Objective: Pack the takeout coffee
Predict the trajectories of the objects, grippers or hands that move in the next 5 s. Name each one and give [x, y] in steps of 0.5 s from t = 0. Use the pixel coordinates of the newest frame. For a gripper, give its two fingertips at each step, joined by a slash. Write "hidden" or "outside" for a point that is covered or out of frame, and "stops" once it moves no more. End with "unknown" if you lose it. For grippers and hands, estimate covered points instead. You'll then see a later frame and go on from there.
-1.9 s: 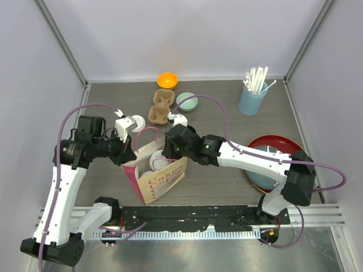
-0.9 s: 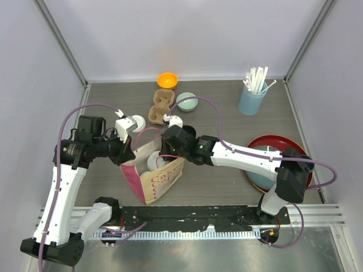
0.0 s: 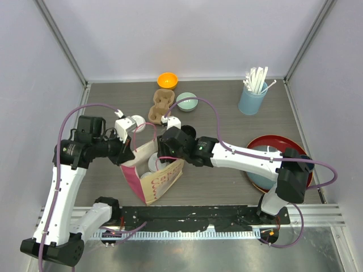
robot's left gripper: [135, 156]/[135, 156] [134, 157]/[134, 157] [134, 157]/[134, 157] [134, 157]/[134, 157] [134, 157]/[134, 158] [132, 159]/[134, 160] [129, 154]/[136, 161] [120, 141]/[132, 151] [110, 135]/[125, 142] stops
robot's right gripper: [159, 155]/[167, 152] [151, 158]/[166, 150] [144, 156]/[158, 142] [156, 145]/[171, 128] [189, 115]/[210, 109] [197, 118]/[217, 115] [195, 123]/[214, 118] [214, 106]/[232, 104] [268, 84]/[279, 87] [271, 79]/[281, 84] [271, 81]/[276, 83]

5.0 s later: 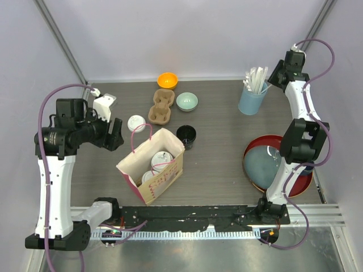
white wrapped straw: [261, 94] [262, 95] [265, 86] [219, 114] [172, 143] [162, 153] stops
robot's right gripper: [271, 81]/[276, 83] [274, 81]/[274, 81] [280, 62]/[280, 62] [244, 58]/[244, 58] [171, 113]/[171, 113] [172, 100]/[186, 90] [249, 74]/[258, 73] [256, 94]/[263, 94] [257, 91]/[261, 91] [259, 92]/[261, 92] [263, 91]/[263, 91]

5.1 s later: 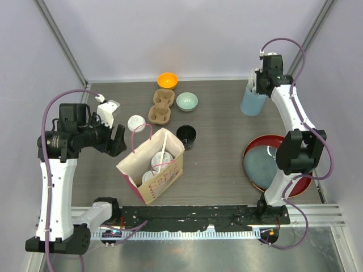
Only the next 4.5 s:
white wrapped straw: [254, 88] [249, 90] [241, 98] [234, 107] [230, 110] stops
white wrapped straw: [256, 88] [259, 83] [263, 76] [233, 90] [187, 115] [165, 142] [155, 161] [147, 165] stops
robot's left gripper: [111, 139]/[126, 147] [111, 139]/[126, 147] [112, 139]/[127, 147] [112, 139]/[127, 148] [111, 139]/[126, 147] [110, 139]/[126, 147] [110, 139]/[125, 148] [103, 135]/[121, 140] [99, 132]/[120, 133] [103, 142]/[122, 139]
robot's right gripper: [263, 90]/[263, 90] [272, 74]/[272, 74] [278, 70]/[278, 70] [270, 63]/[270, 63] [218, 103]/[218, 103] [178, 131]/[178, 131] [166, 136]/[174, 119] [213, 100]/[234, 92] [239, 124]/[260, 123] [240, 132]/[260, 132]

